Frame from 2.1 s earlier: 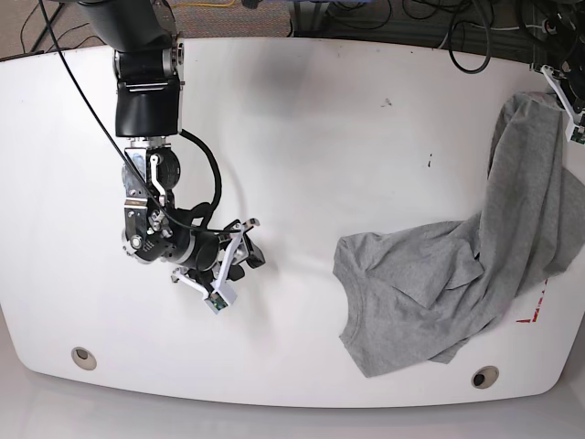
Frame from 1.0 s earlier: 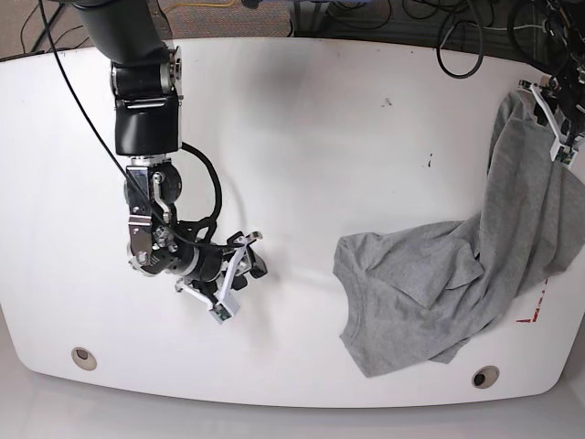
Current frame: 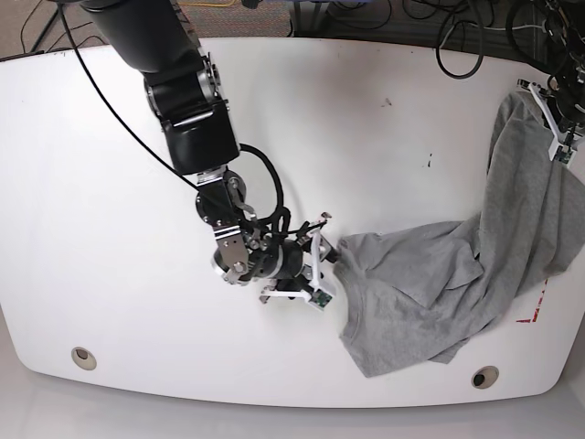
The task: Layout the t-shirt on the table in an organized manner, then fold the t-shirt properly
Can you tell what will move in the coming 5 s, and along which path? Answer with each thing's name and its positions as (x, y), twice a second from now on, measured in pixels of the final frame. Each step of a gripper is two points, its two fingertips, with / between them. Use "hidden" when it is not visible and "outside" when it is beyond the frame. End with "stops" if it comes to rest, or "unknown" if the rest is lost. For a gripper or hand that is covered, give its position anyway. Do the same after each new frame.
grey t-shirt: (472, 252) (472, 252) (472, 252) (472, 252) (472, 252) (472, 252) (472, 252) (466, 250) (436, 237) (405, 224) (386, 215)
robot's left gripper: (549, 131)/(548, 131) (549, 131)/(548, 131) (549, 131)/(548, 131) (549, 132)/(548, 131) (548, 132)/(547, 131) (548, 132)/(547, 131) (548, 132)/(547, 131) (548, 132)/(547, 131) (539, 145)/(538, 144) (523, 154)/(521, 153) (521, 174)/(520, 173)
robot's right gripper: (333, 262)/(319, 278) (353, 258)/(339, 274) (352, 246)/(338, 261) (356, 248)/(342, 263) (357, 240)/(344, 255) (357, 240)/(346, 252) (358, 251)/(357, 252) (340, 256)/(340, 257) (267, 240)/(266, 240) (207, 209)/(207, 210) (195, 180)/(194, 180)

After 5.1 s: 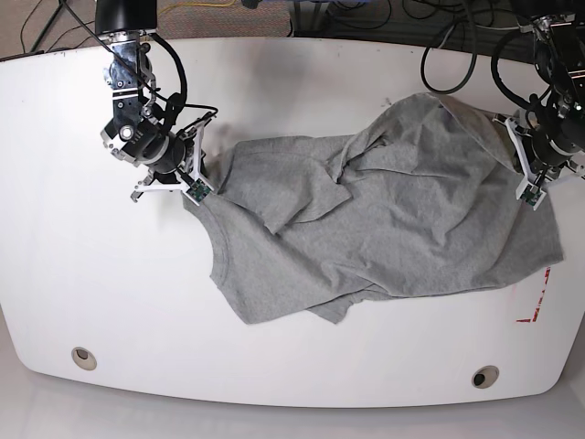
grey t-shirt: (383, 213) (381, 213) (381, 213) (381, 213) (381, 213) (381, 213) (382, 213) (381, 211) (368, 196) (359, 190) (357, 188)
robot's left gripper: (519, 175)/(518, 175) (523, 178)/(522, 177) (523, 173)/(521, 172) (522, 171)/(521, 170) (522, 171)/(521, 170) (522, 171)/(521, 170) (522, 171)/(521, 170) (527, 170)/(526, 169) (528, 164)/(527, 164) (544, 153)/(543, 153) (535, 155)/(534, 155)
robot's right gripper: (199, 179)/(195, 183) (176, 207)/(145, 222) (181, 229)/(151, 238) (184, 204)/(155, 213) (199, 201)/(171, 209) (204, 199)/(175, 207) (215, 195)/(187, 202) (203, 192)/(201, 192) (184, 166)/(182, 166) (179, 146)/(177, 147) (178, 149)/(176, 150)

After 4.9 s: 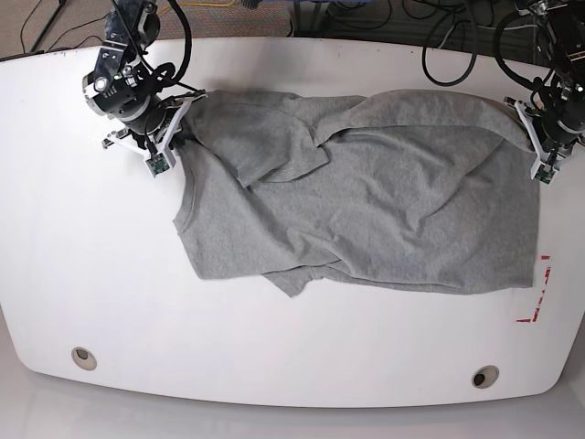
grey t-shirt: (357, 187) (354, 197) (344, 251) (367, 344) (373, 363) (380, 382) (362, 350) (308, 241) (324, 218) (328, 208) (328, 201)
robot's left gripper: (535, 153)/(534, 153) (532, 200)/(531, 199) (552, 306)/(551, 306) outside outside outside outside (569, 240)/(568, 240) (546, 167)/(545, 166) (553, 146)/(552, 145) (555, 125)/(554, 125)
robot's right gripper: (179, 148)/(177, 148) (169, 183)/(167, 184) (136, 271)/(134, 272) (88, 410)/(85, 411) outside outside (69, 333)/(67, 334) (146, 183)/(144, 184) (159, 148)/(157, 149) (144, 137)/(142, 138) (146, 127)/(144, 128)

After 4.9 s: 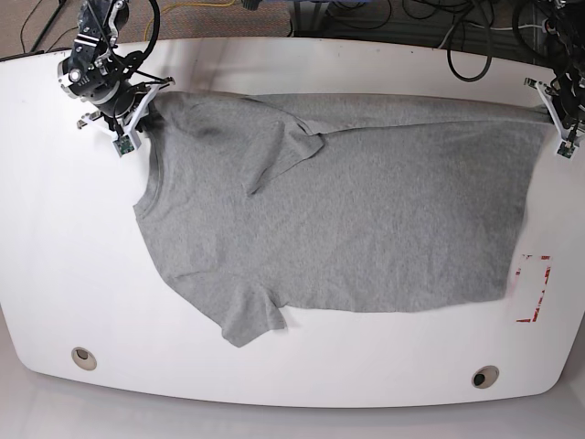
robot's left gripper: (556, 126)/(555, 125) (549, 144)/(547, 143) (542, 170)/(541, 169) (543, 175)/(542, 175) (536, 180)/(525, 174) (551, 195)/(527, 180) (580, 225)/(554, 212) (565, 184)/(537, 172) (556, 163)/(529, 152) stops
robot's right gripper: (147, 131)/(145, 132) (147, 128)/(145, 129) (146, 129)/(144, 129) (146, 129)/(144, 130) (145, 130)/(143, 130) (143, 133)/(138, 135) (153, 139)/(116, 154) (165, 134)/(123, 147) (218, 145)/(178, 164) (235, 182)/(197, 201) (254, 187)/(217, 207)

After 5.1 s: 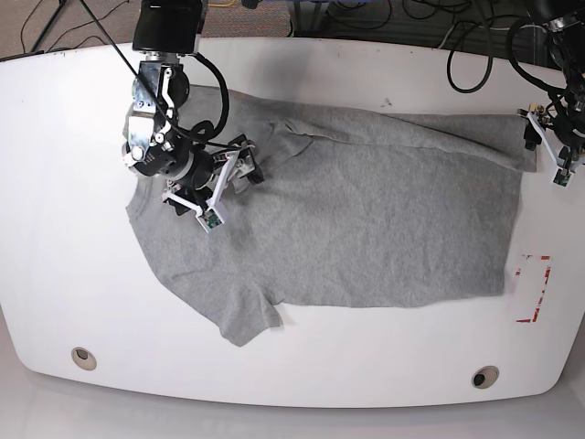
robot's left gripper: (557, 165)/(530, 153) (557, 164)/(529, 153) (556, 164)/(529, 153) (556, 164)/(529, 153) (550, 164)/(523, 152) (550, 161)/(523, 149) (551, 161)/(524, 149) (550, 161)/(523, 149) (539, 154)/(512, 141) (547, 150)/(520, 139) (548, 151)/(521, 140)
robot's right gripper: (257, 185)/(221, 204) (253, 179)/(230, 191) (242, 185)/(241, 186) (230, 196)/(228, 197) (216, 219)/(214, 220) (223, 226)/(222, 227) (218, 245)/(216, 246) (208, 228)/(172, 253) (155, 172)/(110, 191) (150, 135)/(106, 147) (158, 136)/(118, 145)

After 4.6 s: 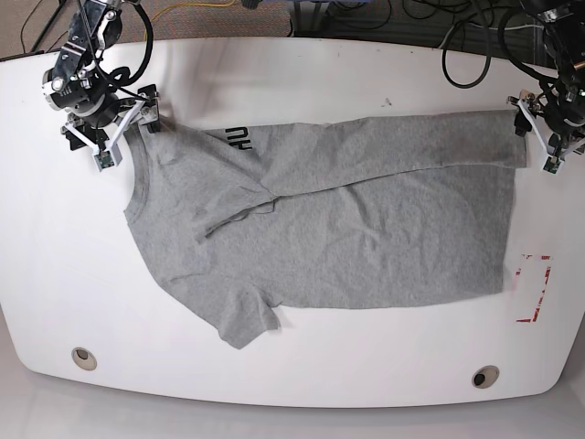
grey t-shirt: (322, 211) (320, 210) (318, 208) (316, 208) (315, 208) (315, 208) (314, 205) (313, 193) (312, 168) (309, 162) (307, 160)
robot's left gripper: (547, 150)/(520, 139) (550, 151)/(523, 140) (549, 145)/(522, 135) (544, 140)/(517, 132) (527, 135)/(501, 127) (515, 137)/(490, 129) (507, 135)/(503, 134) (517, 115)/(514, 114) (518, 91)/(514, 90) (521, 93)/(510, 87) (535, 102)/(509, 88)
robot's right gripper: (152, 135)/(109, 146) (157, 135)/(120, 143) (140, 139)/(135, 140) (139, 139)/(135, 140) (139, 139)/(135, 140) (139, 139)/(135, 140) (138, 139)/(134, 140) (127, 123)/(123, 124) (126, 97)/(122, 98) (120, 89)/(116, 91) (132, 87)/(96, 100)

